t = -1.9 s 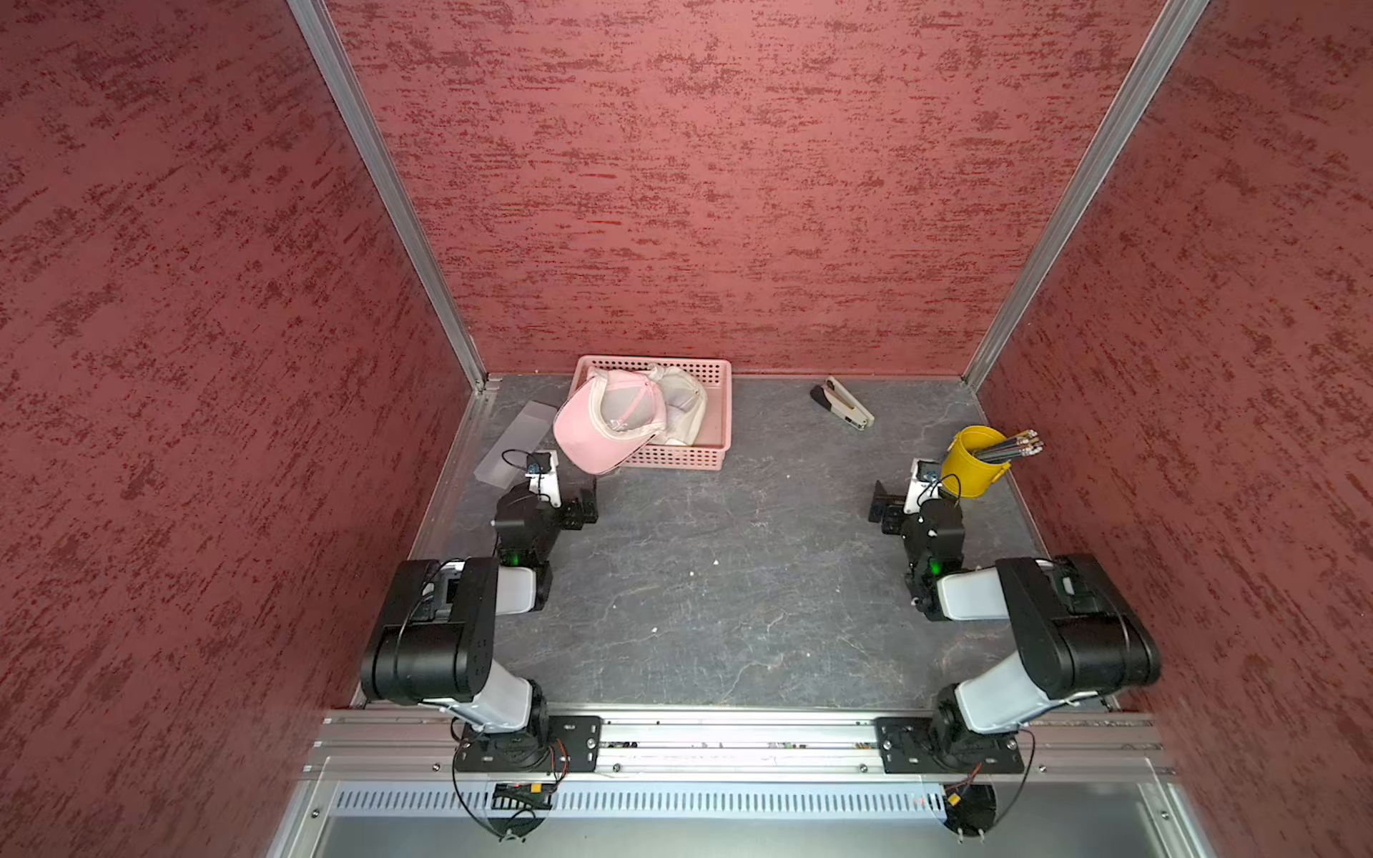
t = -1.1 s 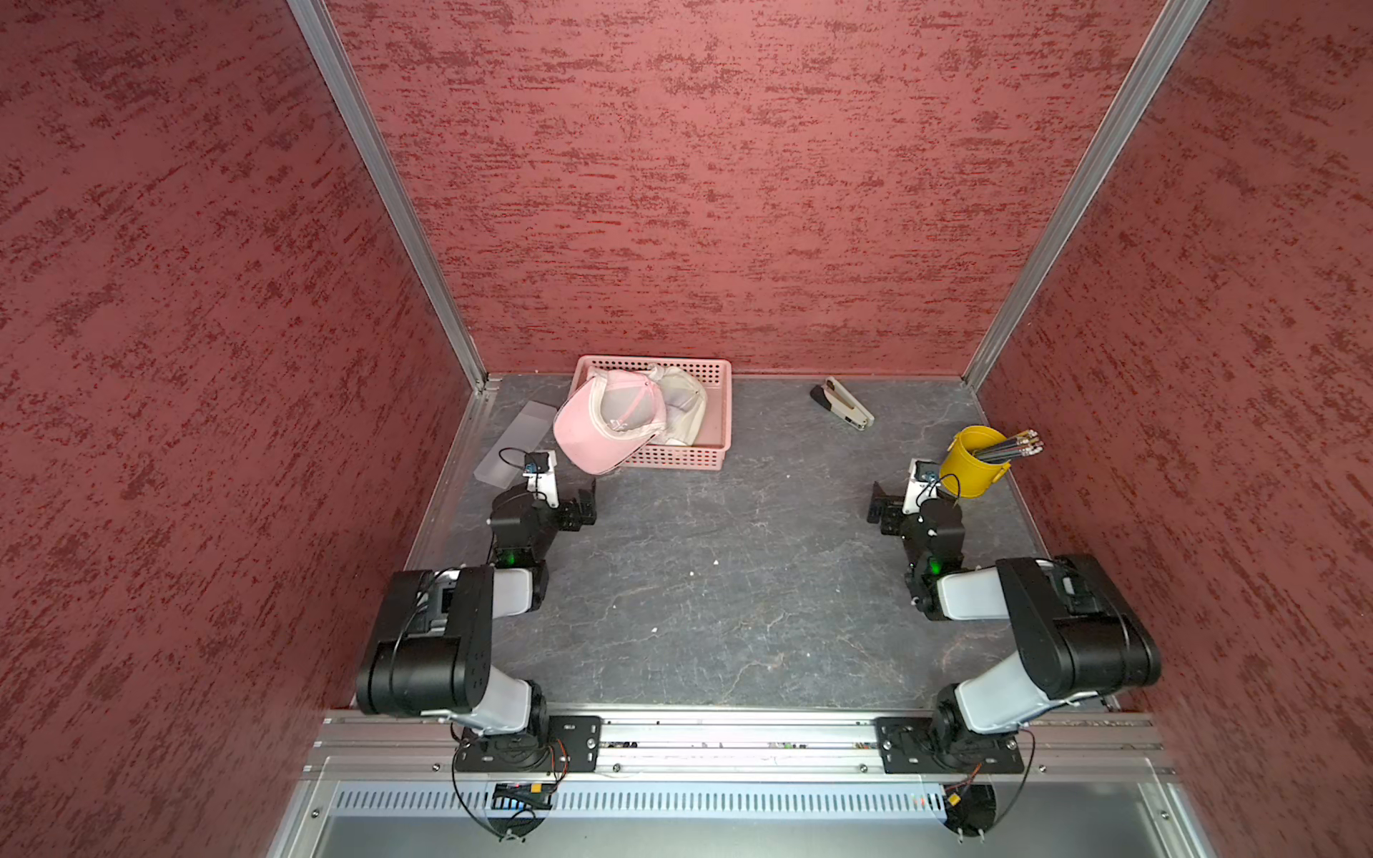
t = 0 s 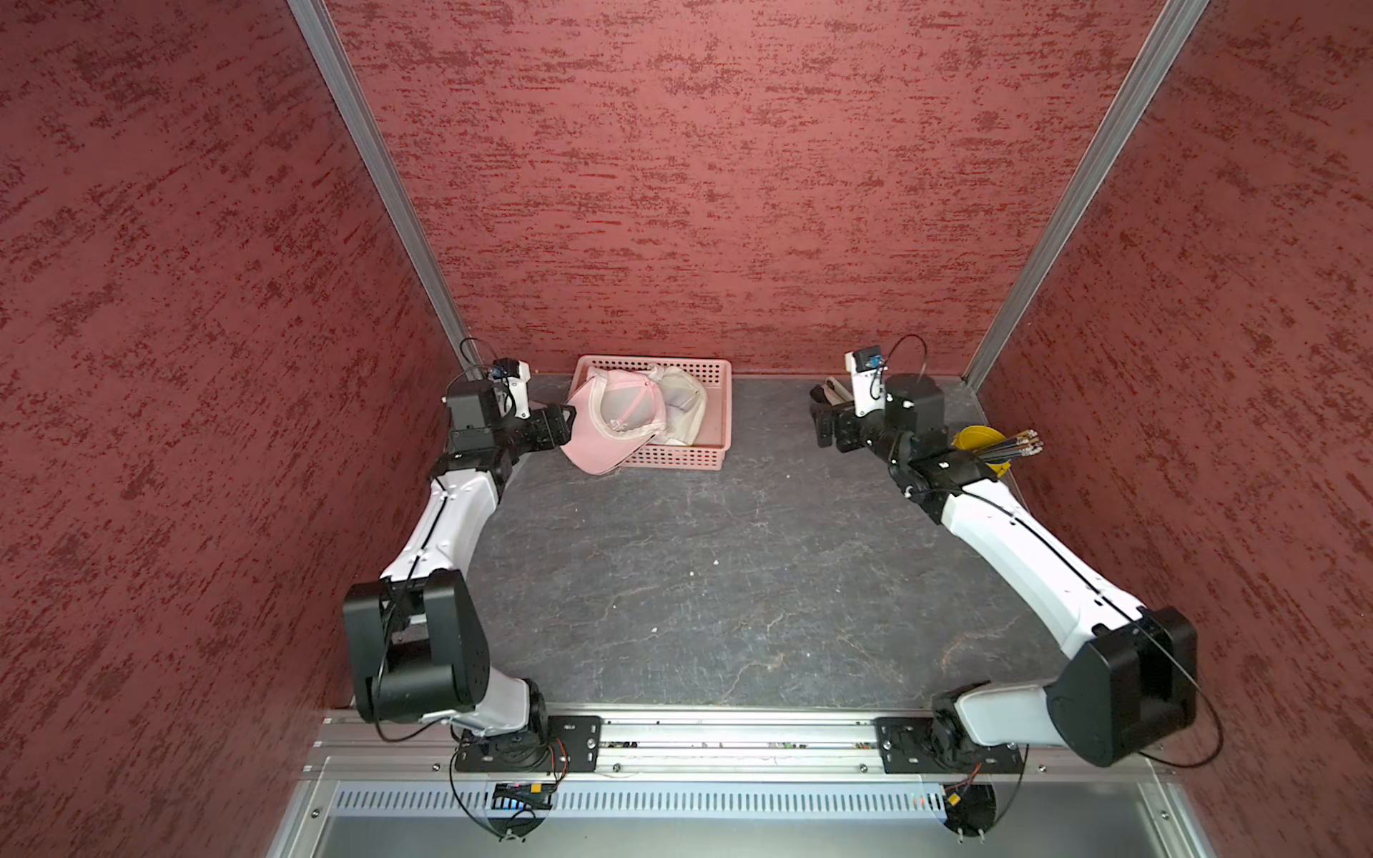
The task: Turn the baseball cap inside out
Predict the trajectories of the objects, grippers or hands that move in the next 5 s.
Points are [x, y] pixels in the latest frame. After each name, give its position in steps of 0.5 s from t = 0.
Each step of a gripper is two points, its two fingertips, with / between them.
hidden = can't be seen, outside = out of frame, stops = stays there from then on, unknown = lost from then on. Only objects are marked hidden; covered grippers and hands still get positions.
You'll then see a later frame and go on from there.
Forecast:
pink baseball cap: [609, 420] [609, 420] [621, 420] [626, 422] [635, 425] [657, 420] [747, 405] [779, 435] [770, 431] [750, 453] [760, 469]
robot's left gripper: [538, 415]/[573, 410] [553, 411]/[582, 409] [572, 419]/[598, 420] [571, 420]/[602, 422] [596, 425]/[613, 427] [623, 415]/[626, 416] [705, 421]/[707, 424] [757, 447]/[756, 449] [757, 442]/[756, 444] [730, 458]/[729, 460] [730, 485]/[730, 487]
robot's right gripper: [811, 408]/[862, 395] [743, 461]/[786, 442] [730, 460]/[772, 440] [728, 464]/[769, 444] [728, 464]/[769, 444] [728, 466]/[770, 447] [820, 393]/[871, 396] [795, 395]/[845, 391] [800, 434]/[824, 431] [808, 466]/[825, 476] [806, 432]/[836, 440]

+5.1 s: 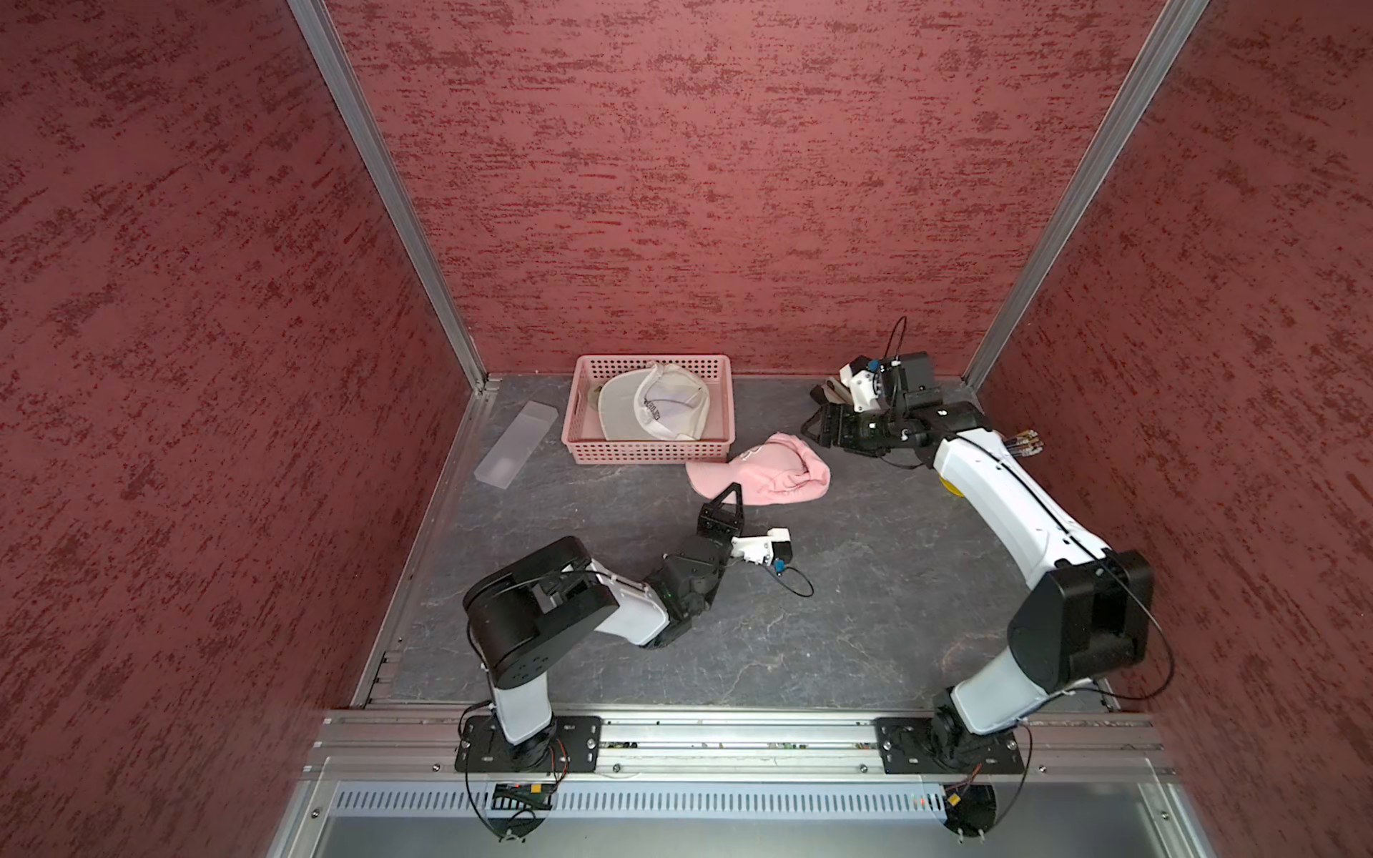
pink baseball cap: [764, 472] [770, 472] [751, 465] [762, 486] [732, 528] [734, 533] [746, 516] [745, 500] [741, 484] [747, 484] [756, 488]
robot's left gripper: [738, 485]/[737, 487] [745, 484]/[745, 486] [724, 470]/[724, 472] [711, 482]/[713, 485] [692, 512]/[694, 514] [692, 515]/[695, 517] [701, 510]/[704, 512] [702, 488]/[705, 489] [700, 484]/[703, 485] [725, 487]/[728, 487] [725, 491]/[728, 492]
robot's right gripper: [803, 430]/[833, 437] [806, 452]/[814, 454] [812, 484]/[826, 490] [825, 436]/[852, 434] [775, 486]/[804, 459] [758, 505]/[785, 477] [783, 451]/[788, 448] [751, 446]/[790, 431] [779, 464]/[797, 454] [741, 463]/[741, 463] [776, 421]/[778, 421]

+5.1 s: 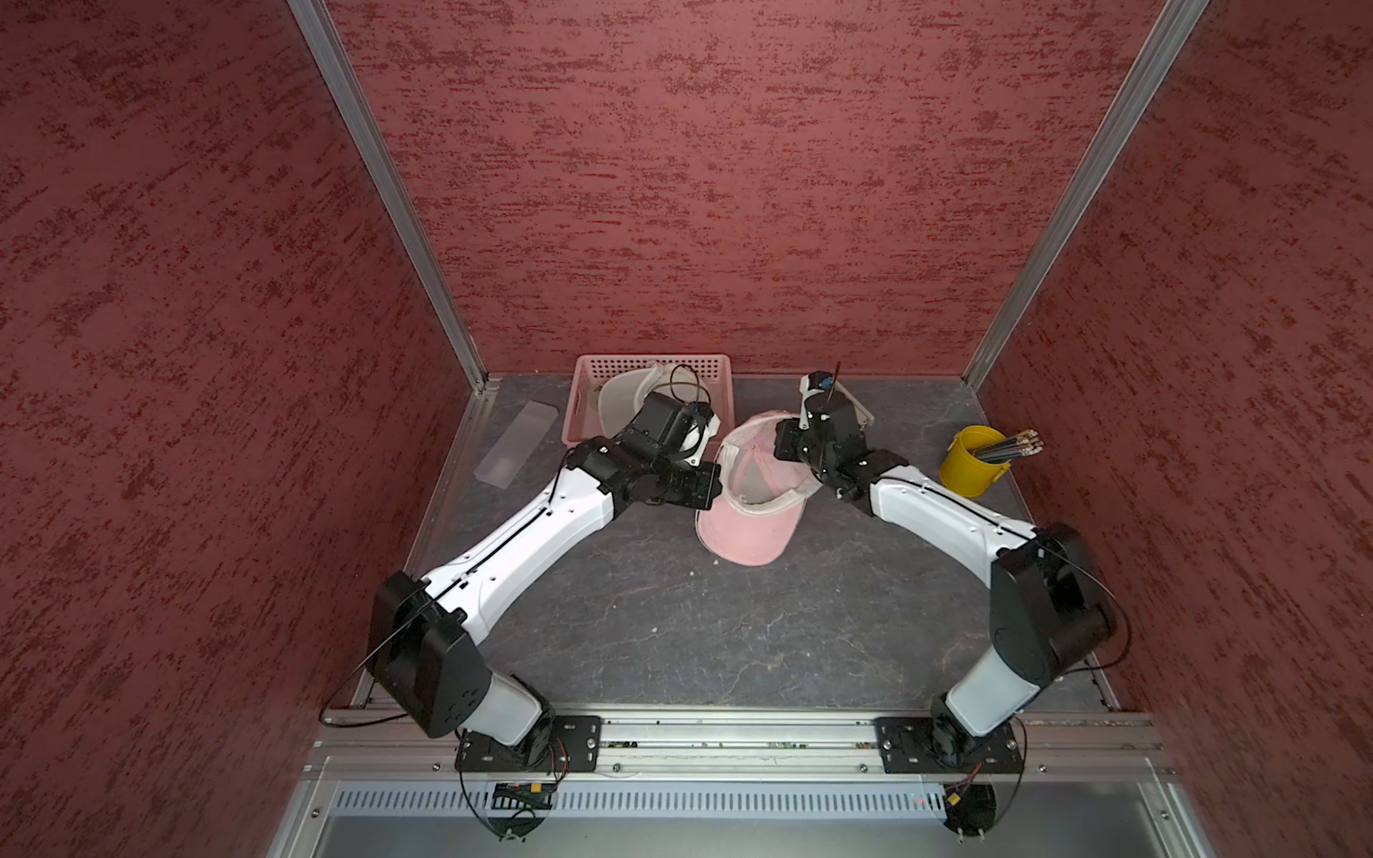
robot's right gripper: [779, 426]/[786, 427] [774, 451]/[793, 447] [737, 444]/[751, 441] [749, 412]/[766, 417] [760, 435]/[783, 428] [764, 475]/[766, 474] [769, 481]/[770, 481] [774, 453]/[798, 447] [739, 451]/[754, 447] [729, 442]/[737, 442] [738, 427]/[750, 431]

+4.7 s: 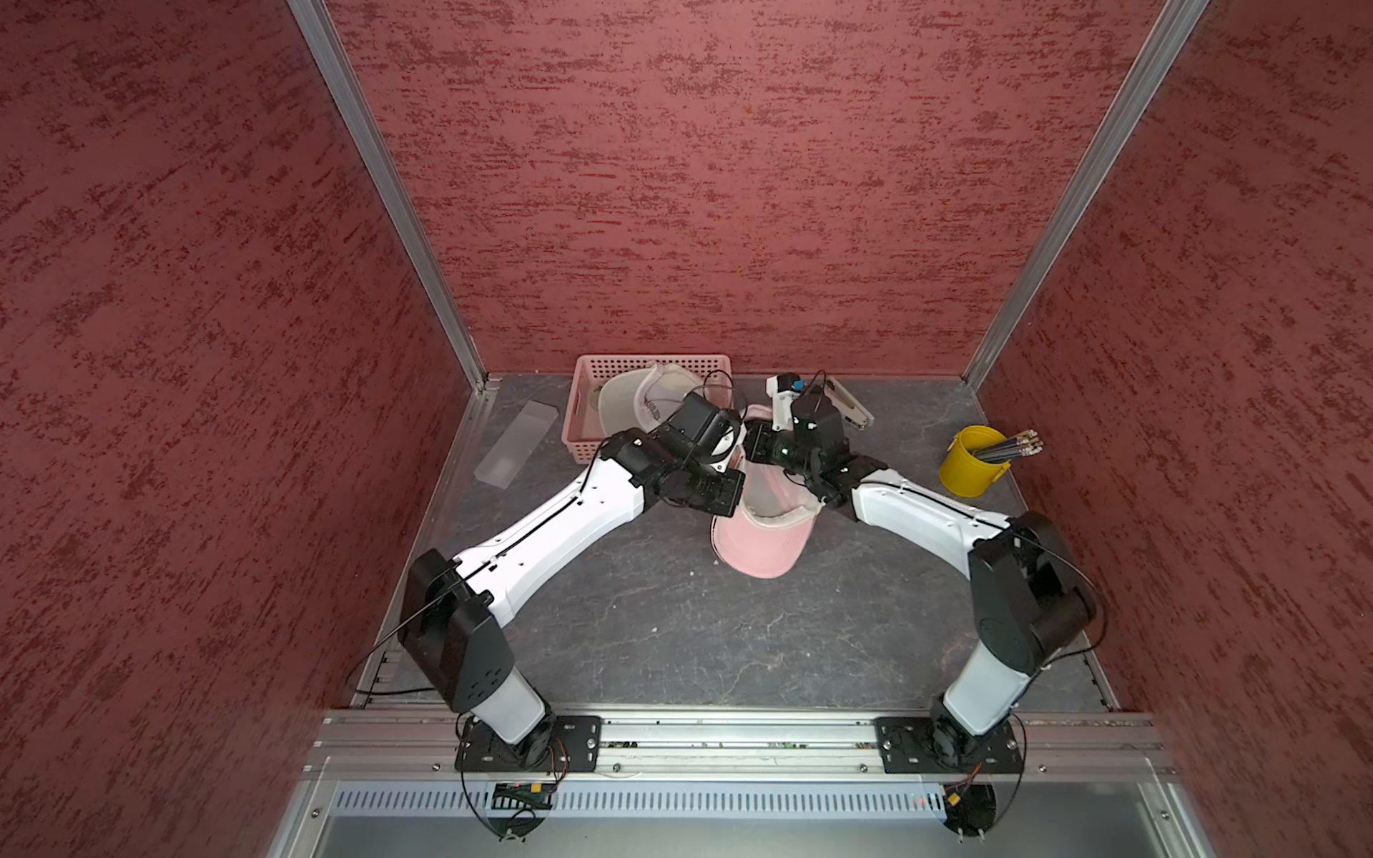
pink baseball cap: [766, 500] [747, 493] [750, 498] [756, 493] [745, 485] [736, 484] [739, 493] [742, 497] [746, 501] stops
robot's left gripper: [734, 499]/[737, 500] [712, 494]/[715, 495] [714, 495]/[718, 496] [721, 497]/[724, 497] [716, 492]/[719, 493] [701, 487]/[705, 488] [704, 492]/[707, 493] [708, 497]/[711, 497] stops
robot's right gripper: [731, 428]/[739, 429] [743, 431]/[760, 434] [743, 451]/[762, 451] [713, 439]/[731, 442] [726, 412]/[742, 420] [733, 459]/[757, 459] [752, 468]/[779, 469] [744, 440]/[768, 442] [708, 454]/[730, 457] [729, 428]/[748, 440] [756, 450]/[785, 456]

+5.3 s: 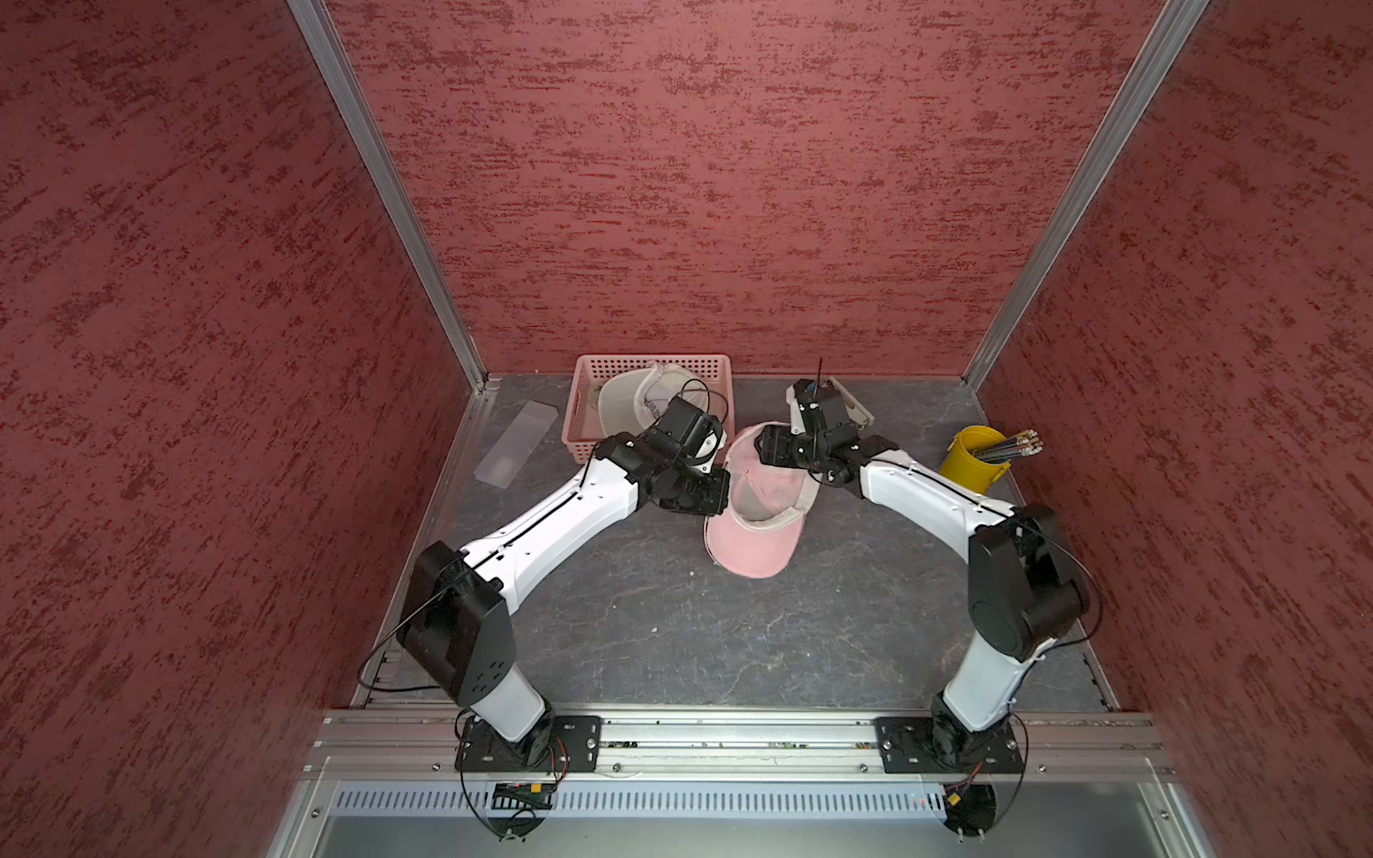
pink baseball cap: [759, 500] [768, 519] [763, 494] [768, 473] [772, 470] [761, 478] [763, 489] [812, 455] [806, 426] stops
robot's left gripper: [723, 504]/[726, 504] [728, 513]/[730, 514] [723, 494]/[726, 494] [727, 491]/[730, 489] [729, 490]/[732, 489] [728, 486]/[730, 484] [686, 469]/[730, 449] [630, 452]/[683, 442] [625, 467]/[678, 461] stops
robot's right gripper: [754, 444]/[785, 447] [737, 452]/[770, 447] [749, 489]/[781, 470] [727, 550]/[754, 514] [730, 531]/[751, 505] [743, 513]/[746, 509] [773, 493]/[776, 490] [836, 438]/[840, 439] [842, 425]/[844, 428] [835, 416]/[835, 420] [840, 427]/[839, 438]

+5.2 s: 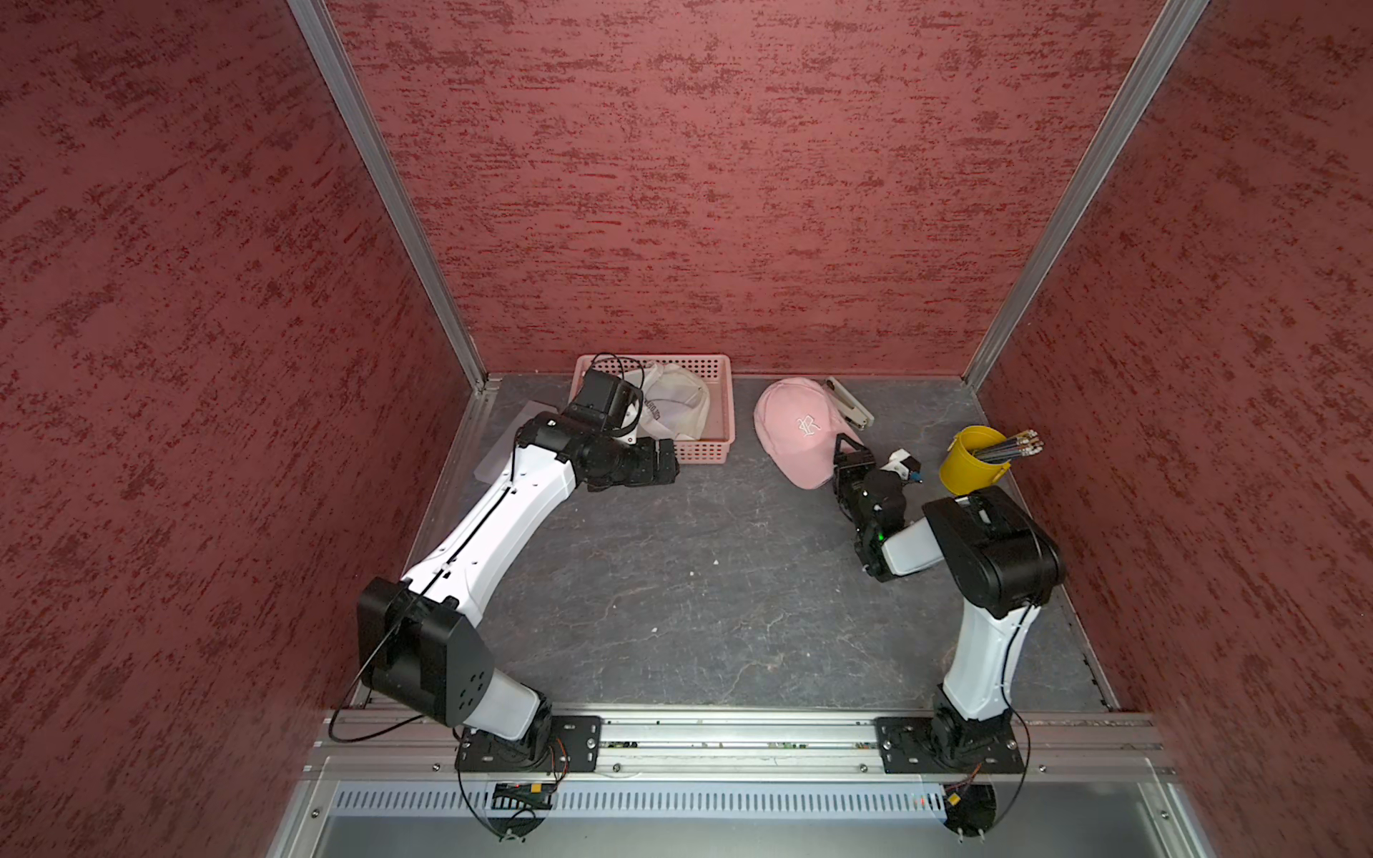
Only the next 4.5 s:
pink baseball cap: [800, 431] [817, 455] stops
robot's left gripper: [624, 475]/[677, 470] [609, 460]/[664, 459] [591, 416]/[649, 417] [572, 370]/[631, 375] [600, 389]/[642, 388] [591, 407]/[627, 402] [600, 419]/[632, 414] [627, 407]/[631, 406] [646, 367]/[649, 367] [624, 404]/[628, 404]
robot's right gripper: [844, 435]/[843, 452] [853, 461]/[861, 494] [830, 477]/[858, 512] [851, 510]/[896, 539] [808, 438]/[853, 449] [752, 450]/[796, 452] [746, 455]/[789, 456] [743, 454]/[786, 456] [744, 451]/[791, 451] [746, 446]/[792, 446]

